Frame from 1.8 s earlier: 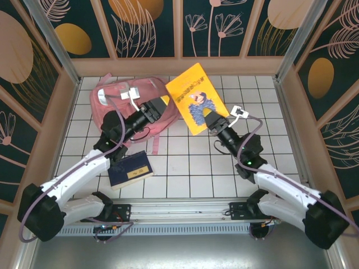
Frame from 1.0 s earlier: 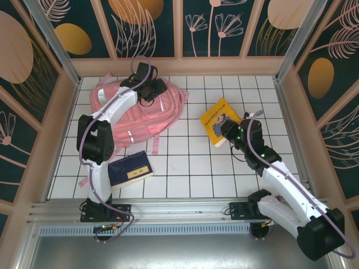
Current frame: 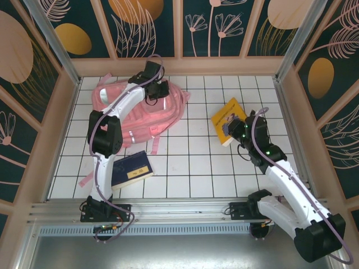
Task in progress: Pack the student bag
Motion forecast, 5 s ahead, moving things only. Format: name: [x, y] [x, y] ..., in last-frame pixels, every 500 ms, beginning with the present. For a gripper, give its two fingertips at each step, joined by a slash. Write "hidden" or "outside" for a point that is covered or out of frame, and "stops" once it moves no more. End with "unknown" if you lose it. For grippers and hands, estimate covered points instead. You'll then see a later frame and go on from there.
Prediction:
yellow book: [231, 122] [225, 122] [218, 122] [211, 121] [211, 116] [202, 114] hidden hidden hidden hidden hidden
pink backpack: [139, 111] [156, 111] [172, 111] [186, 111] [187, 111] [187, 111] [188, 110] [190, 108] [195, 113] [199, 120] [199, 119]
robot's left gripper: [166, 93]/[166, 93] [190, 88]/[190, 88] [177, 81]/[177, 81] [184, 81]/[184, 81] [185, 82]/[185, 82] [186, 80]/[186, 80] [187, 78]/[188, 78] [188, 75]/[188, 75] [205, 93]/[209, 93] [170, 93]/[178, 94] [121, 157]/[130, 149]
robot's right gripper: [233, 124]/[235, 125] [254, 102]/[257, 103] [240, 110]/[242, 111] [216, 120]/[217, 121] [215, 115]/[216, 116] [208, 115]/[209, 116] [180, 108]/[185, 113] [211, 95]/[220, 102] [249, 103]/[257, 110] [210, 115]/[219, 116] [153, 163]/[157, 158]

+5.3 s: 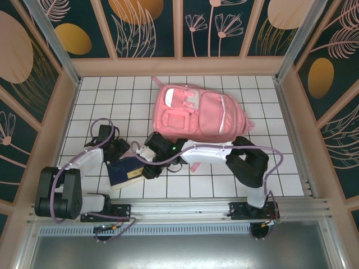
dark blue book: [130, 170] [133, 164] [136, 158] [141, 158] [143, 159] [143, 159] [143, 159] stops
pink backpack: [199, 119] [200, 118] [200, 117] [205, 115] [208, 114] stops
robot's left gripper: [118, 156]/[126, 148] [119, 153]/[126, 145] [123, 155]/[129, 147] [127, 161]/[134, 153] [128, 162]/[134, 153] [125, 160]/[132, 151] [129, 172]/[137, 163] stops
robot's right gripper: [145, 176]/[147, 173] [144, 178]/[145, 176] [151, 155]/[154, 153] [154, 147]/[164, 146] [152, 153]/[160, 153] [155, 158]/[163, 158] [154, 159]/[162, 159] [151, 162]/[158, 163] [150, 160]/[155, 161] [149, 159]/[153, 159] [151, 161]/[151, 161]

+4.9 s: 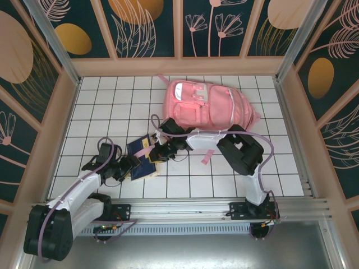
dark blue book: [143, 157] [150, 150] [149, 128] [150, 114] [153, 112] [152, 107] [141, 87] [139, 80] [140, 79] [146, 79] [245, 86]
robot's left gripper: [130, 173]/[138, 164] [106, 129]/[118, 120] [101, 105]/[117, 96] [140, 107]/[148, 102] [148, 102]/[148, 101] [148, 101]/[148, 101] [127, 80]/[127, 79] [127, 74]/[127, 74] [130, 75]/[129, 74] [134, 78]/[133, 74] [192, 82]/[201, 78]
robot's right gripper: [150, 162]/[152, 162] [151, 152]/[151, 152] [147, 128]/[147, 128] [162, 126]/[162, 126] [168, 123]/[168, 123] [171, 116]/[179, 113] [176, 106]/[181, 106] [156, 105]/[160, 103] [150, 92]/[152, 92] [157, 90]/[158, 90] [246, 94]/[247, 95]

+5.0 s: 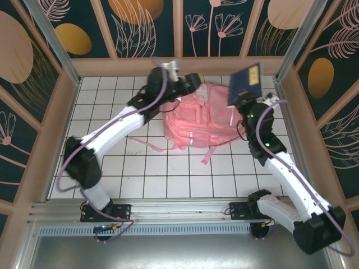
dark blue book: [245, 86] [280, 109] [274, 109] [267, 109] [261, 109] [259, 108] [256, 108] [249, 106] [222, 119] [202, 123] hidden
pink backpack: [208, 114] [208, 114] [199, 114] [191, 114] [185, 114] [185, 114] [185, 114] [185, 113] [180, 111] stops
robot's left gripper: [191, 81]/[200, 78] [220, 103]/[230, 101] [224, 116]/[234, 115] [191, 120]/[202, 121] [200, 119]/[210, 122] [202, 123]/[208, 125] [206, 124]/[206, 124] [191, 92]/[191, 92] [180, 85]/[180, 85] stops
robot's right gripper: [245, 93]/[245, 95] [277, 114]/[277, 116] [273, 116]/[274, 118] [269, 114]/[269, 116] [261, 114]/[262, 115] [260, 114]/[260, 115] [255, 114]/[256, 115] [253, 112]/[254, 113] [227, 127]/[227, 127] [204, 125]/[204, 126] [173, 109]/[181, 115]

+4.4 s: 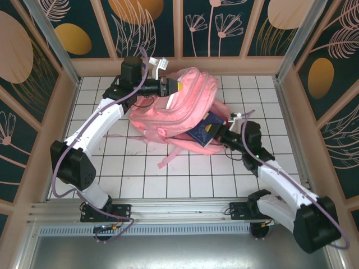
pink backpack: [179, 112] [179, 113] [179, 114] [179, 115] [178, 125] [165, 130] [149, 134] [147, 134] [147, 134] [145, 134] [144, 133]
robot's left gripper: [182, 85]/[182, 85] [183, 86]/[183, 86] [180, 85]/[181, 85] [177, 91]/[178, 91] [186, 125]/[186, 125] [155, 129]/[168, 132] [140, 117]/[155, 114] [149, 118]/[164, 117] [152, 132]/[166, 133] [157, 134]/[157, 134] [149, 122]/[150, 122]
robot's right gripper: [207, 128]/[207, 128] [178, 110]/[181, 113] [179, 106]/[190, 112] [212, 113]/[222, 118] [243, 117]/[250, 124] [220, 127]/[226, 130] [179, 150]/[183, 150] [197, 124]/[201, 125] [203, 127]/[207, 128] [202, 129]/[205, 130] [189, 131]/[195, 130]

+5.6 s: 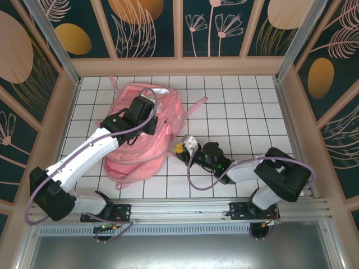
robot's left gripper: [150, 119]/[150, 120] [149, 120]/[149, 120] [149, 121]/[150, 121] [150, 121]/[150, 121] [151, 121]/[152, 122] [152, 120]/[152, 120] [153, 121]/[154, 121] [157, 120]/[158, 121] stops
robot's right gripper: [175, 149]/[177, 146] [167, 146]/[171, 141] [164, 142]/[169, 137] [166, 143]/[169, 139] [167, 142]/[167, 142] [166, 147]/[166, 147] [168, 149]/[168, 149] [167, 147]/[169, 145] [167, 147]/[170, 144] [169, 143]/[170, 142] [170, 148]/[170, 148]

